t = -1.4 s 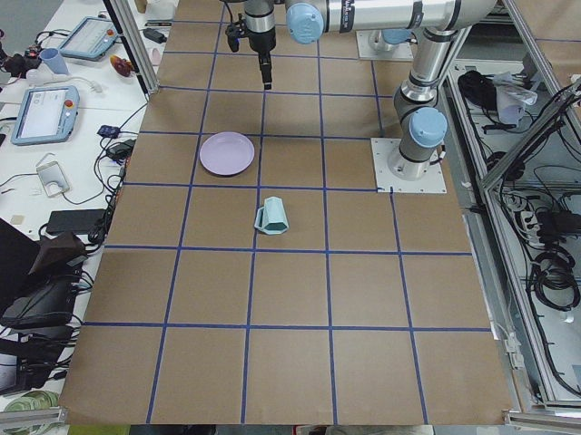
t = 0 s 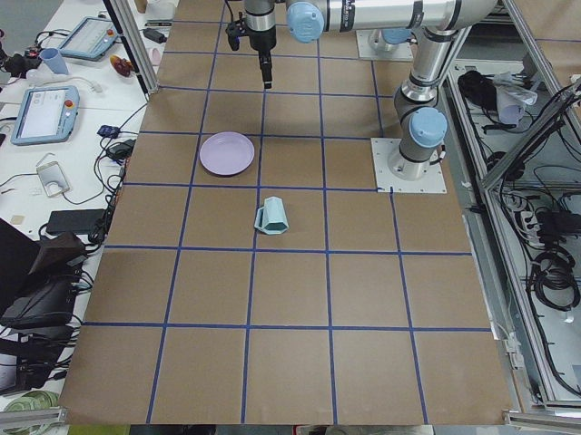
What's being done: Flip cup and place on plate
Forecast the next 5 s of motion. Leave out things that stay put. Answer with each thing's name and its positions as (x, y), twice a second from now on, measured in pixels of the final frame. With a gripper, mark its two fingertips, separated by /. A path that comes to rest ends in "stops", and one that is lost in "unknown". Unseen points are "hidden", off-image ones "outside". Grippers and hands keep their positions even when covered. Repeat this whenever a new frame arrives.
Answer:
black robot gripper: (268, 88)/(268, 84) (268, 91)/(268, 87) (269, 97)/(269, 92) (270, 125)/(270, 120) (272, 154)/(272, 148) (270, 182)/(271, 175) (265, 211)/(266, 203) (261, 235)/(262, 226) (263, 236)/(264, 227) (265, 235)/(266, 226) (268, 233)/(268, 225)

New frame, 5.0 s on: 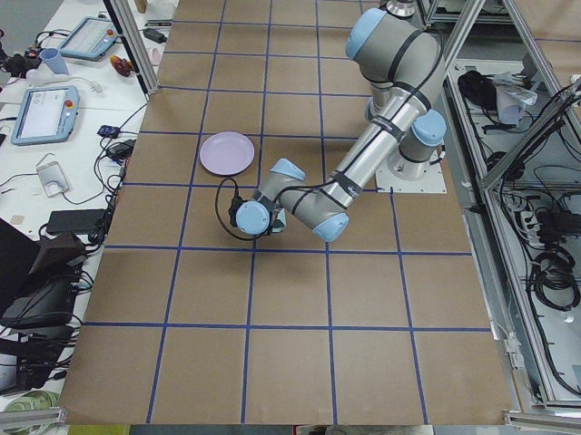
pale green faceted cup: (272, 217) (263, 210) (254, 204) (232, 179) (216, 155) (218, 149) (220, 145) stops
black robot gripper: (268, 233)/(268, 225) (259, 220)/(259, 213) (249, 206)/(249, 202) (229, 171)/(231, 168) (215, 141)/(218, 138) (218, 136)/(221, 133) (220, 132)/(225, 128) (221, 132)/(231, 125) (226, 123)/(235, 116) (233, 110)/(238, 104) (240, 98)/(240, 93)

